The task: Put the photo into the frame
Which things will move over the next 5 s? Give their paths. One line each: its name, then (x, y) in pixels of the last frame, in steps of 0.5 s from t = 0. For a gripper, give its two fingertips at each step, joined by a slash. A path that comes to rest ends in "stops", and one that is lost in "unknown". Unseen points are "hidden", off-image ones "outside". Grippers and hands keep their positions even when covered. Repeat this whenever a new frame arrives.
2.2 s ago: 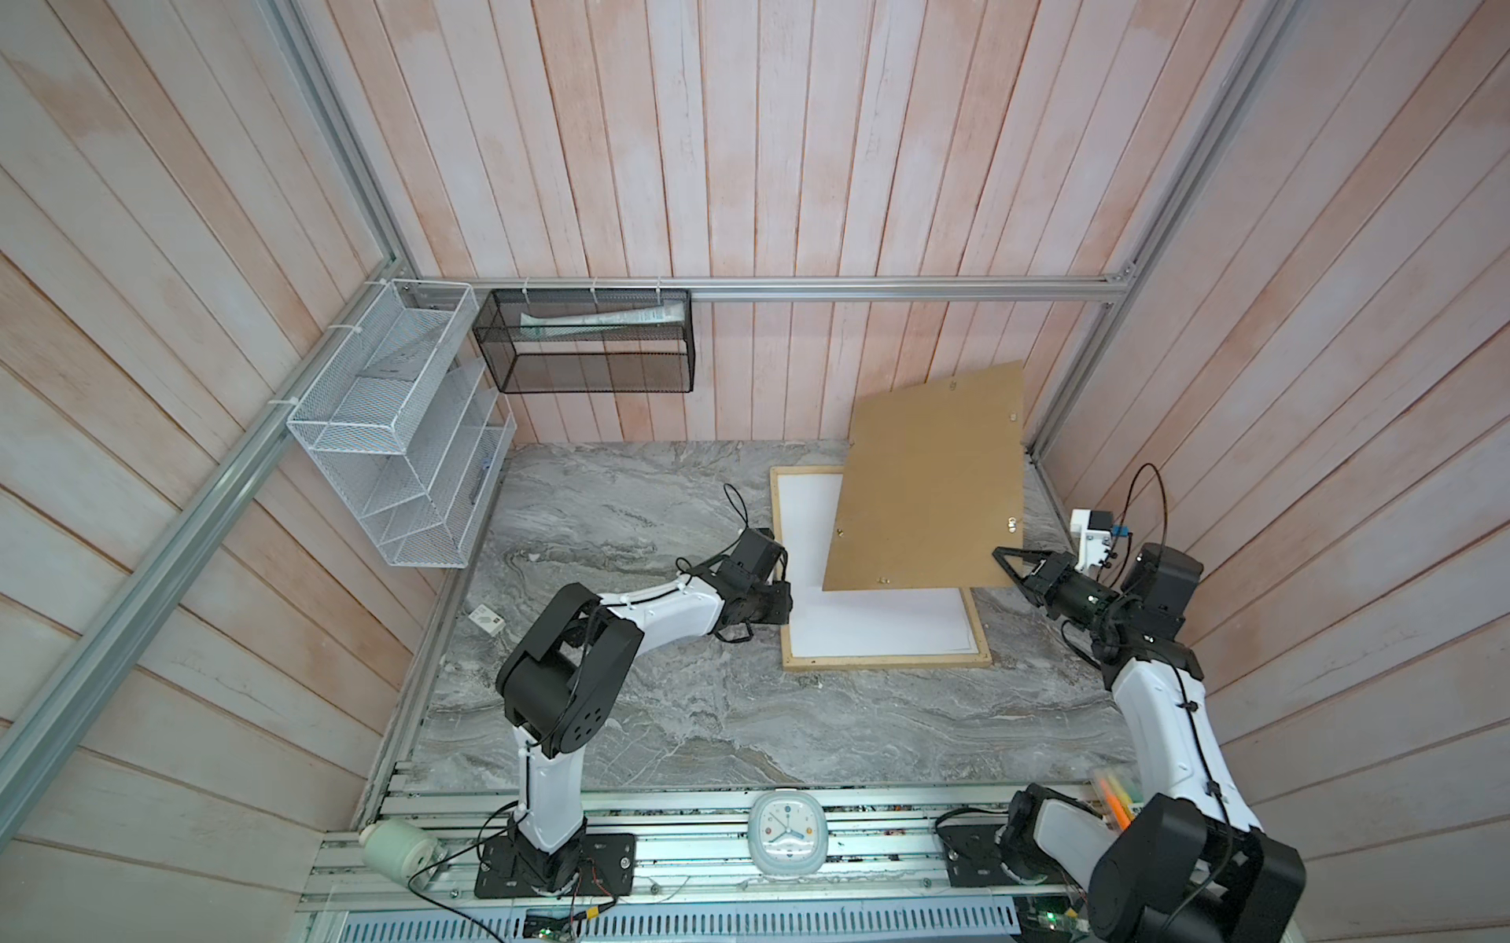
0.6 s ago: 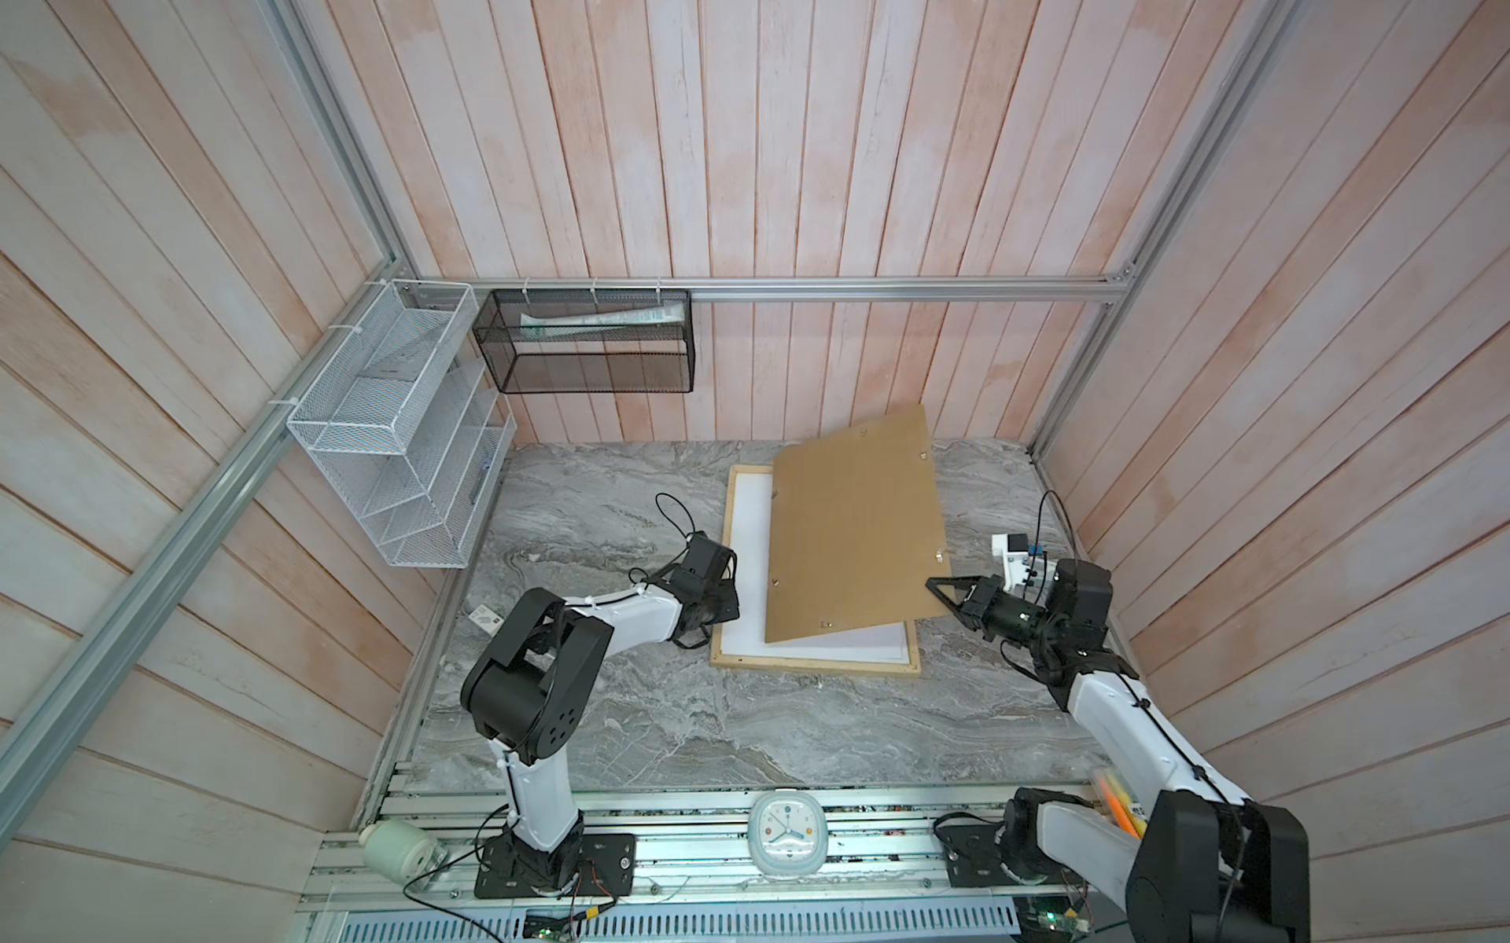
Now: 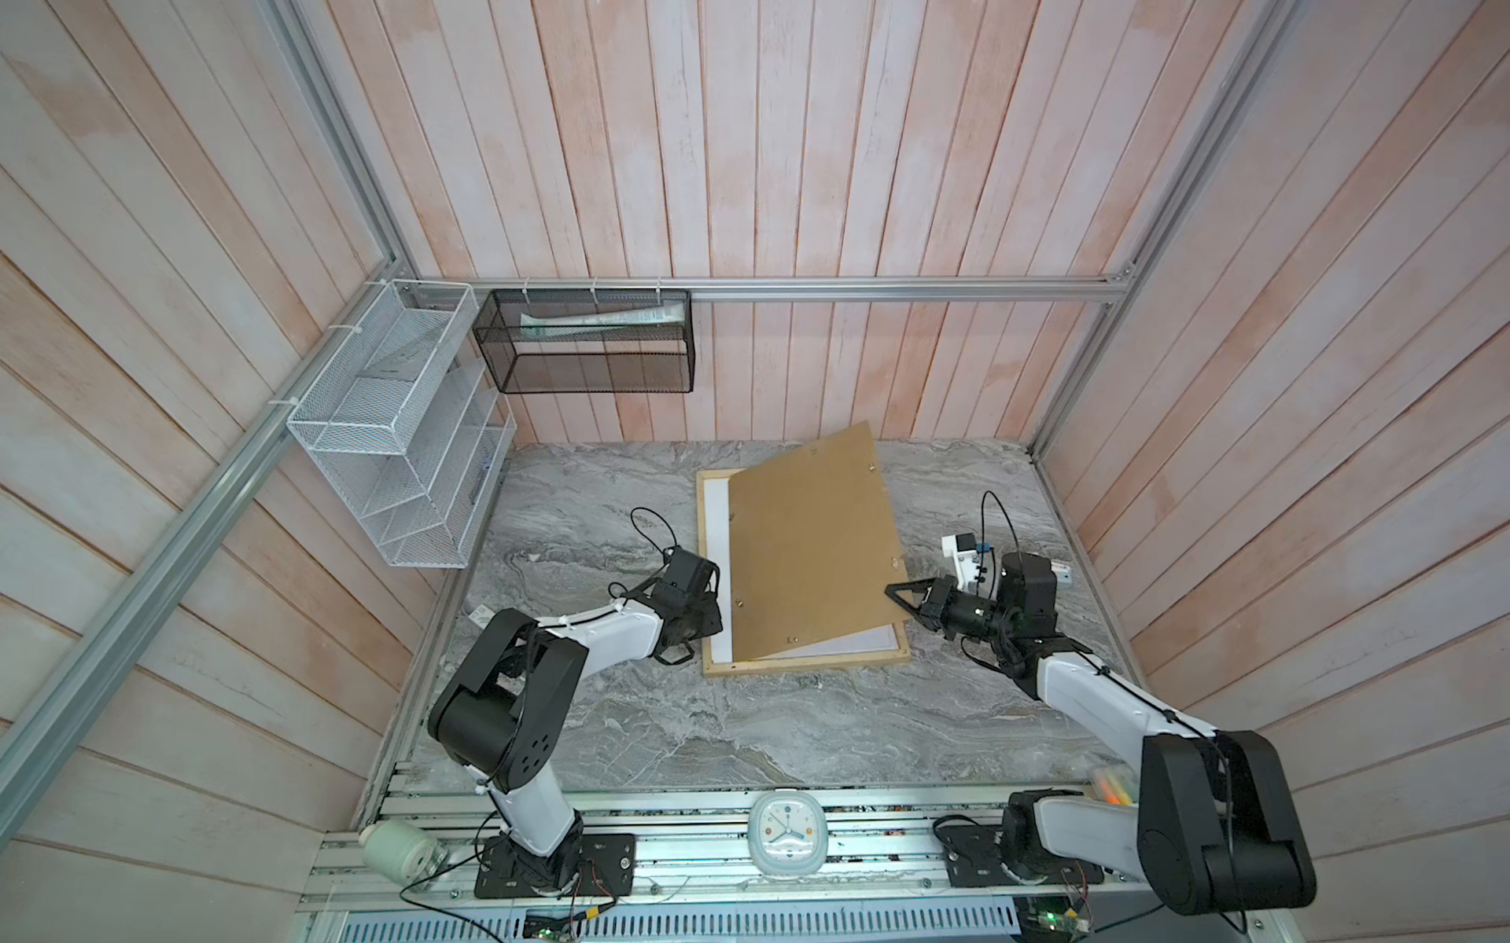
brown backing board: (809, 542) (788, 540) (783, 540) (783, 545) (783, 548) (783, 550) (783, 554) stops
robot's left gripper: (692, 620)/(711, 615) (668, 609)/(687, 603) (669, 619)/(687, 614) (672, 623)/(690, 619) (673, 623)/(690, 618) (673, 623)/(690, 619) (673, 623)/(690, 619) (673, 623)/(690, 619) (672, 618)/(690, 613) (671, 617)/(691, 613) (687, 582)/(708, 579)
robot's right gripper: (888, 589)/(889, 589) (867, 582)/(868, 583) (863, 580)/(863, 580) (862, 585)/(862, 586) (860, 588)/(860, 588) (858, 591)/(858, 592) (857, 588)/(867, 598) (862, 591)/(874, 600) (866, 589)/(879, 598) (882, 579)/(897, 588) (887, 578)/(901, 588)

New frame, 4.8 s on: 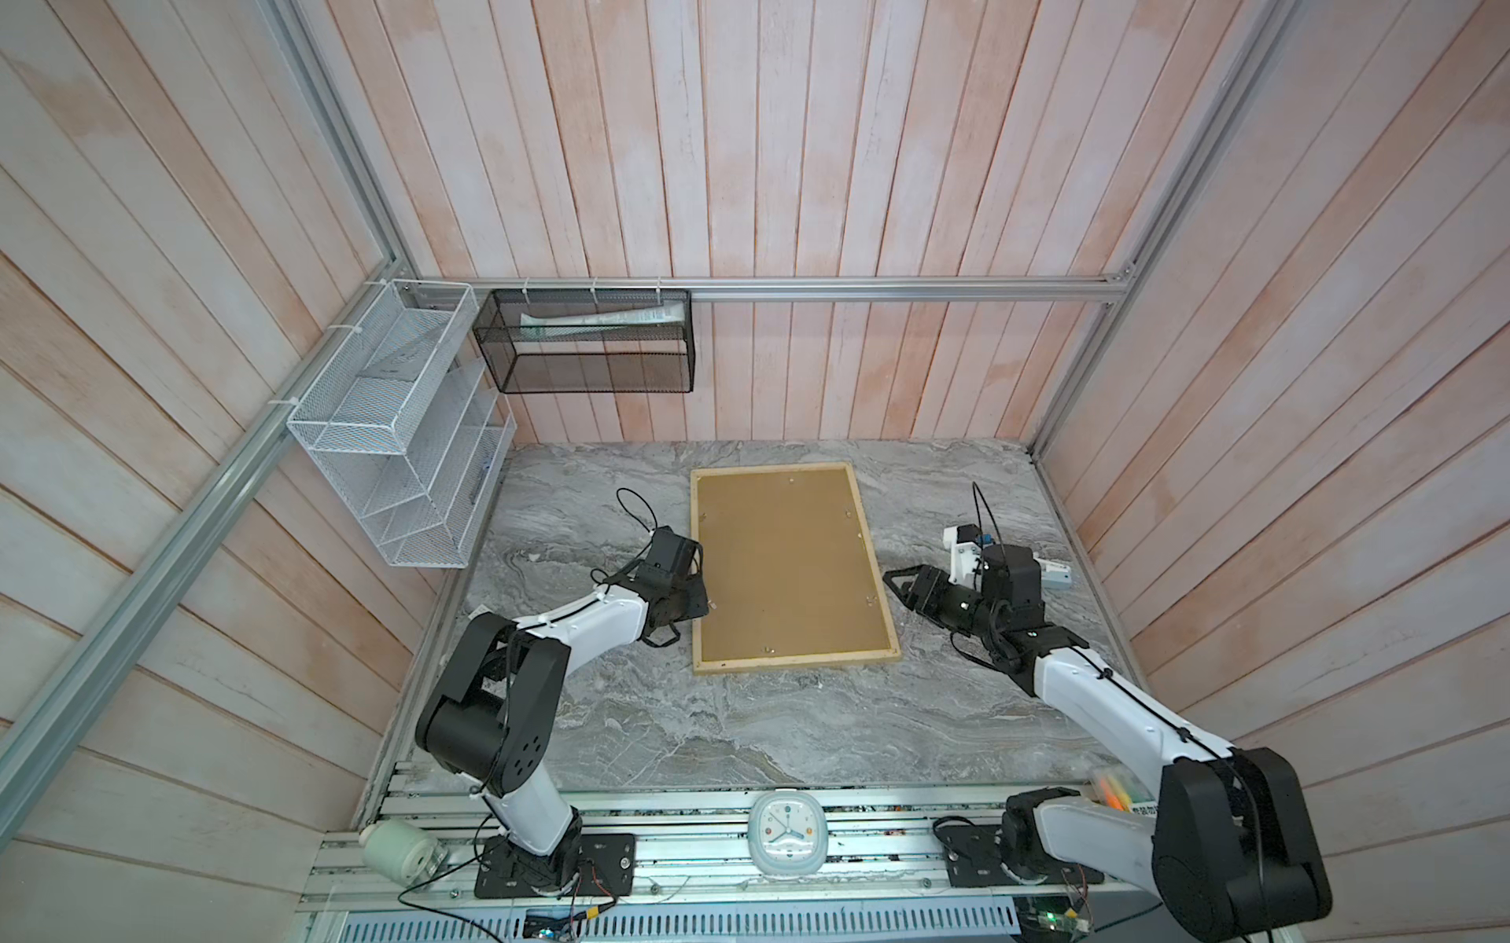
brown backing board: (783, 566) (783, 566) (783, 566) (788, 575) (796, 593) (805, 611) stops
wooden picture frame: (783, 566) (783, 566) (783, 566) (788, 575) (796, 593) (805, 611) stops
robot's left gripper: (678, 601)/(699, 596) (682, 562)/(702, 559) (685, 558)/(701, 557) (693, 562)/(702, 560) (703, 590)/(711, 589) (705, 601)/(716, 600) (707, 585)/(716, 584) stops
robot's right gripper: (887, 576)/(902, 586) (888, 581)/(902, 591) (888, 583)/(903, 592) (889, 590)/(903, 599) (873, 598)/(887, 606) (835, 600)/(844, 604) (772, 572)/(773, 572) (724, 552)/(724, 553) stops

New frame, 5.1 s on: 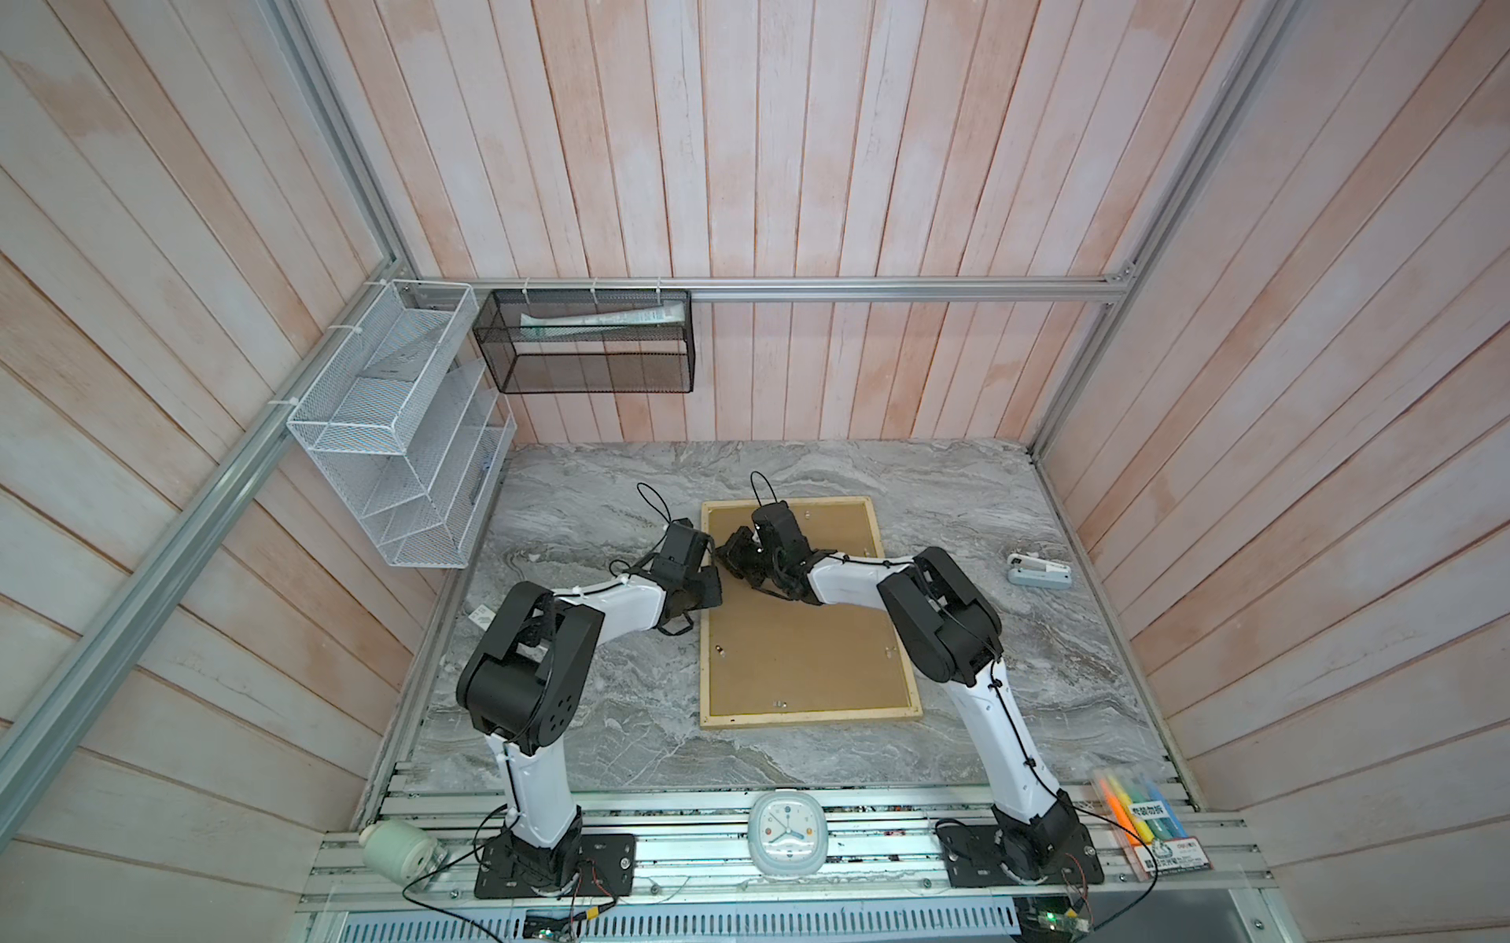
robot's left gripper: (704, 589)/(711, 588) (705, 589)/(712, 589) (705, 585)/(713, 584) (705, 585)/(712, 584) (705, 585)/(712, 584) (703, 584)/(710, 583) (713, 563)/(719, 562) (700, 586)/(716, 581) (696, 639)/(714, 636) (707, 651)/(722, 648) (713, 651)/(722, 650)
robot's right gripper: (712, 553)/(712, 553) (711, 552)/(711, 553) (711, 547)/(711, 547) (719, 550)/(723, 554) (708, 548)/(713, 552) (732, 566)/(737, 568) (774, 602)/(778, 604) (768, 606)/(773, 608) (738, 616)/(742, 618) (727, 618)/(731, 619) (727, 622)/(729, 624)

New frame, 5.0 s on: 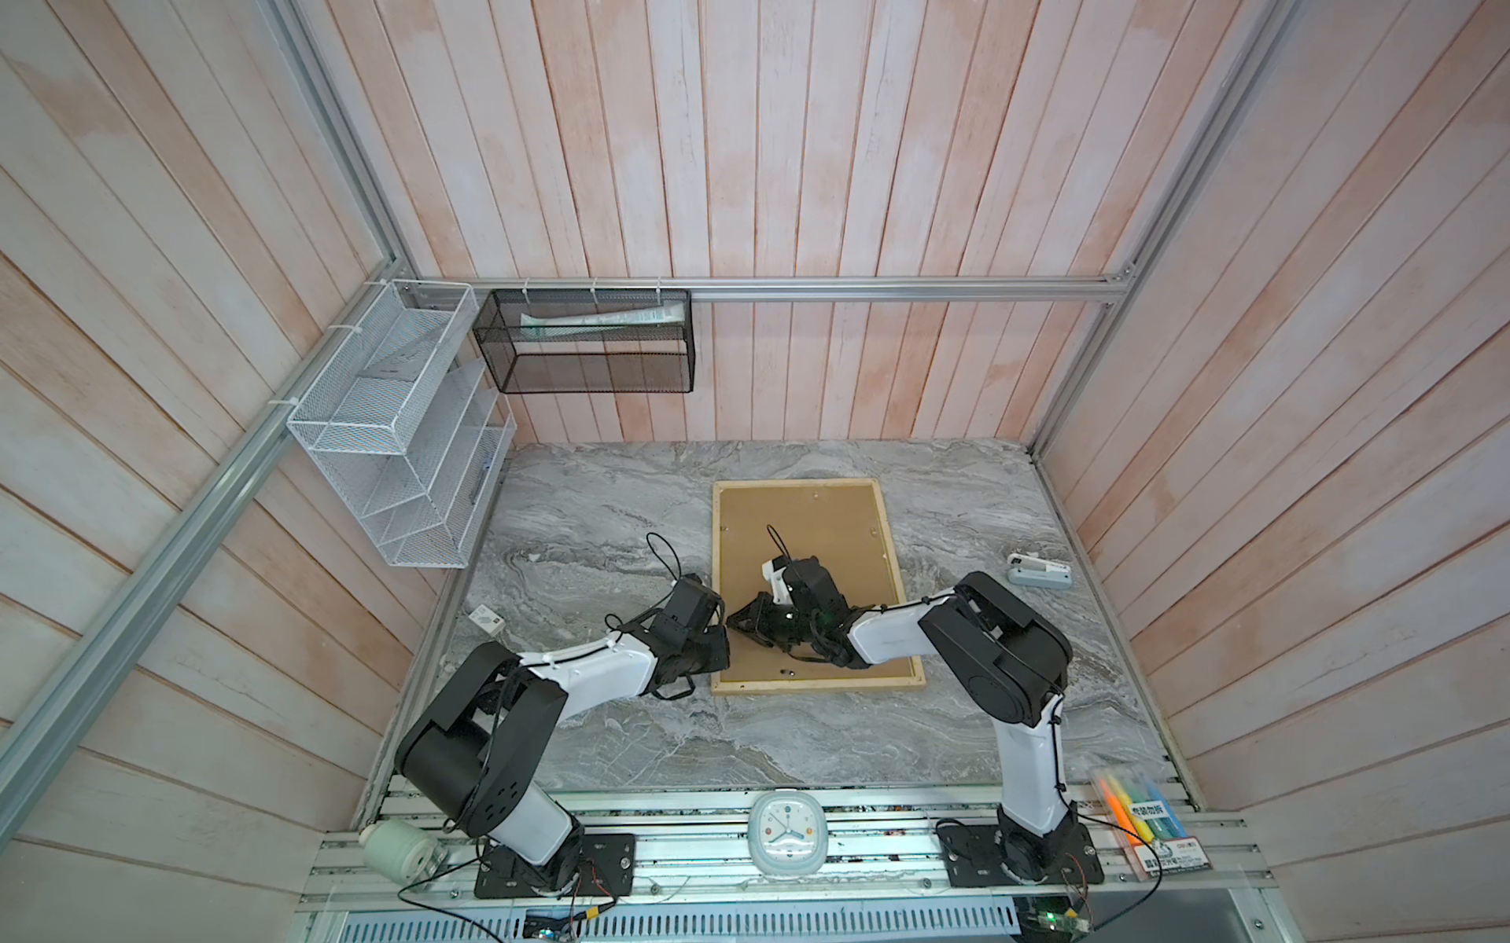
robot's right gripper: (727, 622)/(729, 624) (723, 626)/(723, 626) (723, 622)/(723, 622) (730, 624)/(730, 624) (728, 615)/(728, 615) (730, 603)/(730, 603) (728, 596)/(728, 596) (750, 557)/(753, 559) (774, 563)/(787, 567) (846, 549)/(861, 555) (898, 520)/(920, 530)

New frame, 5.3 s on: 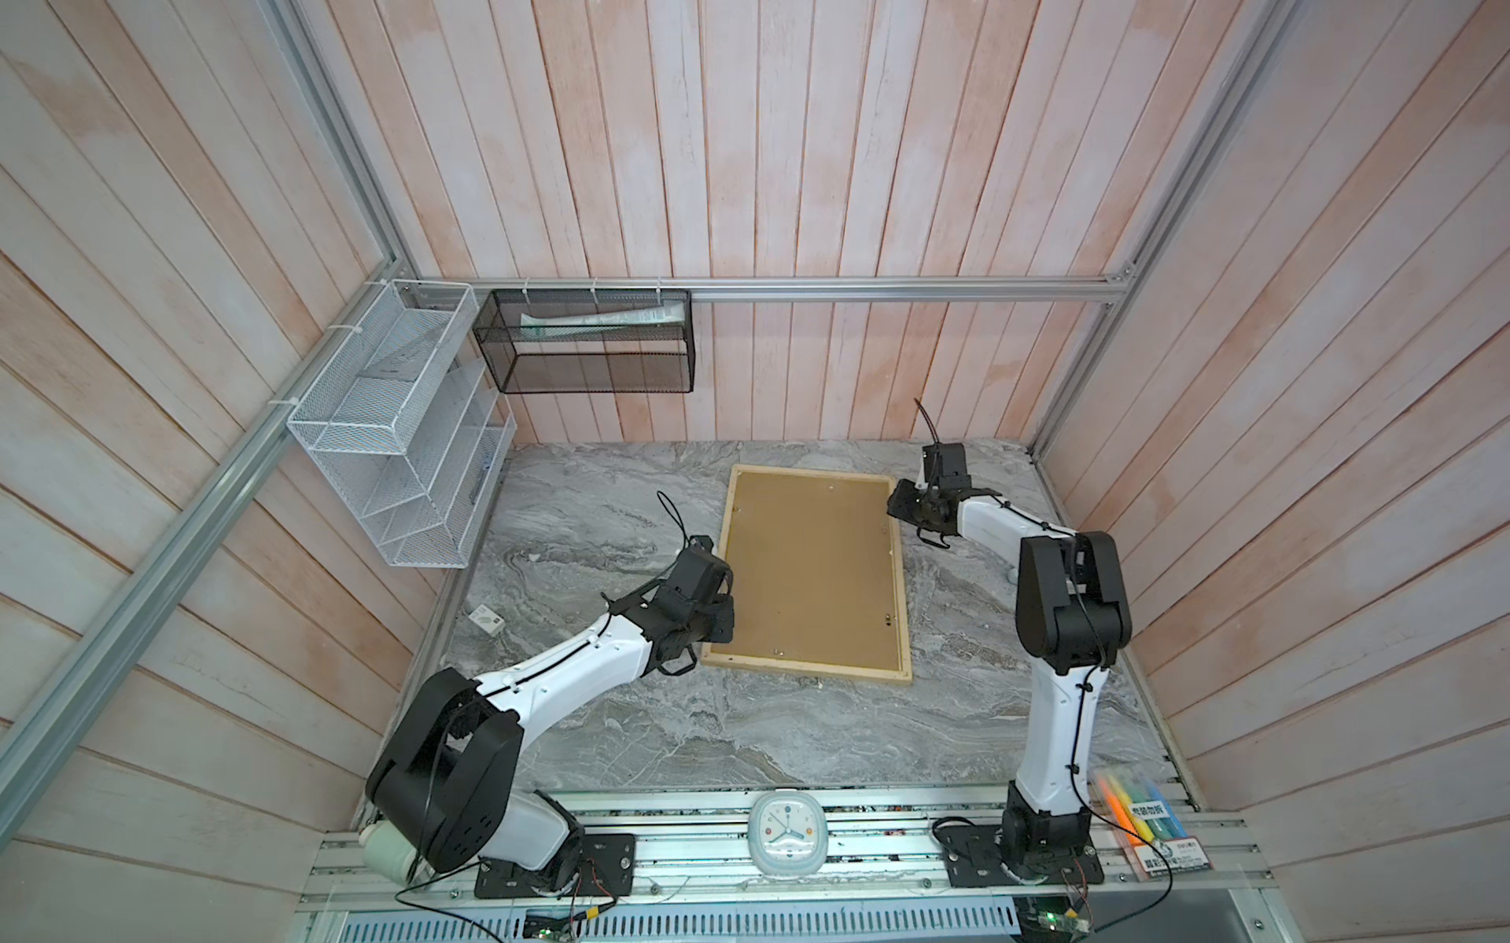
brown backing board: (812, 571) (813, 571) (821, 582) (823, 608) (822, 608) (827, 602) (837, 589) (839, 585) (838, 585) (829, 579) (816, 574)
wooden picture frame: (812, 571) (813, 571) (821, 582) (823, 608) (822, 608) (827, 602) (837, 589) (839, 585) (838, 585) (829, 579) (816, 574)
robot's left gripper: (707, 611)/(725, 612) (718, 662)/(729, 663) (713, 660)/(734, 659) (716, 660)/(743, 658) (710, 672)/(737, 668) (693, 655)/(719, 650) (698, 574)/(720, 571) (720, 633)/(747, 629) (737, 647)/(763, 642) (729, 622)/(742, 619) (694, 591)/(711, 589)
robot's right gripper: (889, 500)/(908, 508) (893, 509)/(898, 511) (932, 552)/(937, 556) (939, 594)/(944, 602) (929, 587)/(939, 603) (929, 578)/(941, 596) (929, 575)/(943, 592) (929, 556)/(948, 576) (911, 570)/(929, 589) stops

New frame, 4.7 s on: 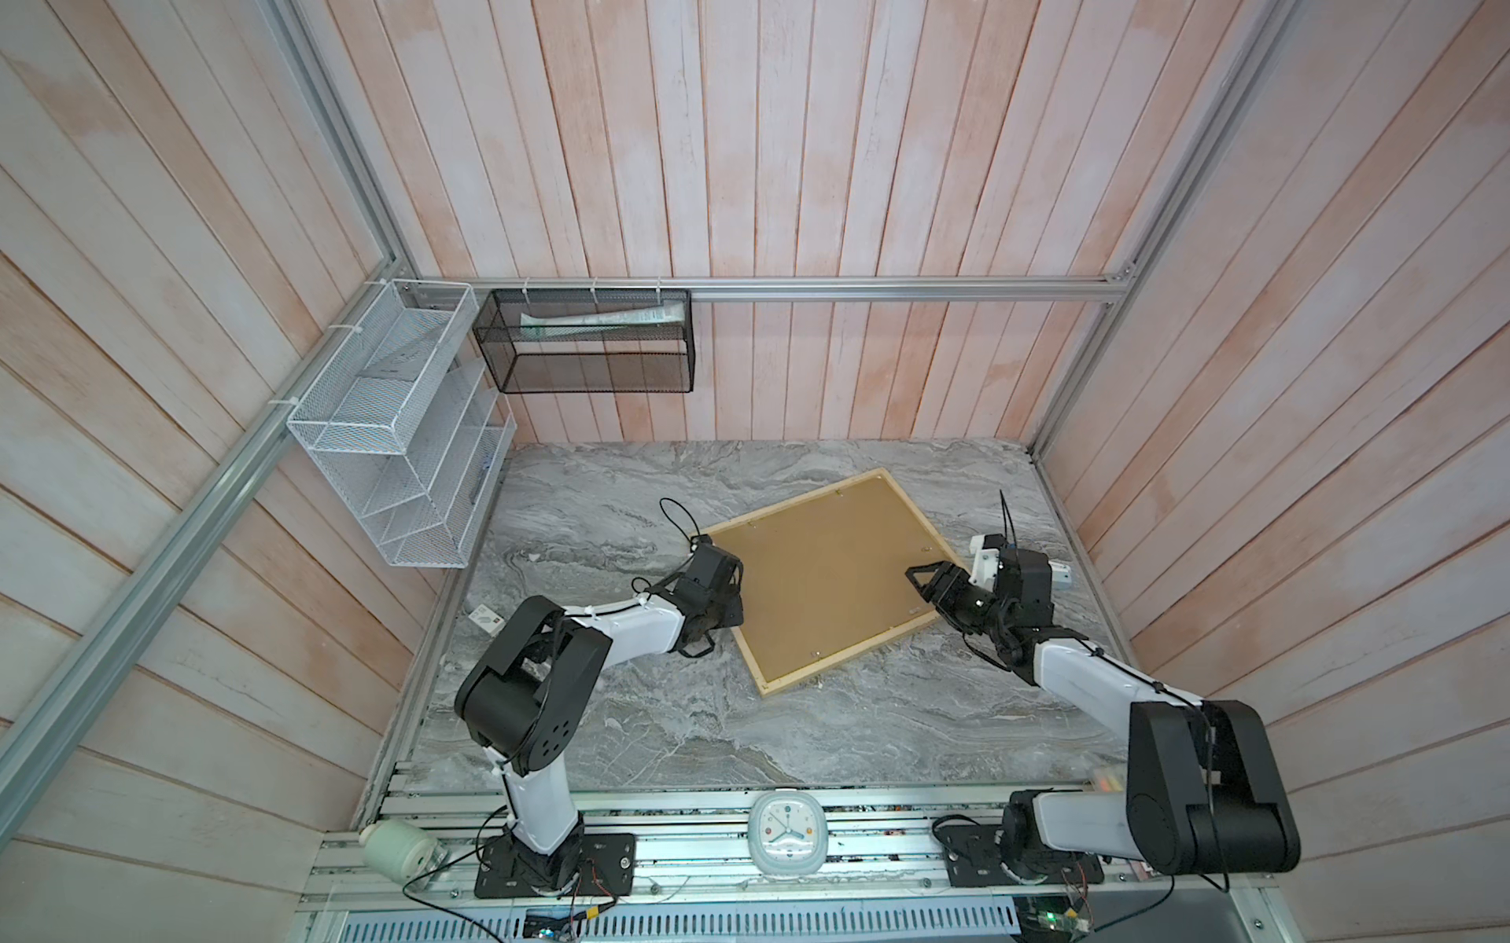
brown backing board: (823, 575) (812, 573) (812, 573) (815, 573) (821, 574) (833, 576) (845, 581) stops
wooden picture frame: (823, 575) (812, 573) (812, 573) (815, 573) (821, 574) (833, 576) (845, 581) stops
robot's right gripper: (910, 572)/(928, 590) (907, 572)/(924, 590) (905, 571)/(922, 589) (903, 572)/(920, 590) (862, 579)/(878, 594) (789, 555)/(803, 566) (751, 539)/(764, 548) (738, 537)/(751, 545) (728, 539)/(741, 546) stops

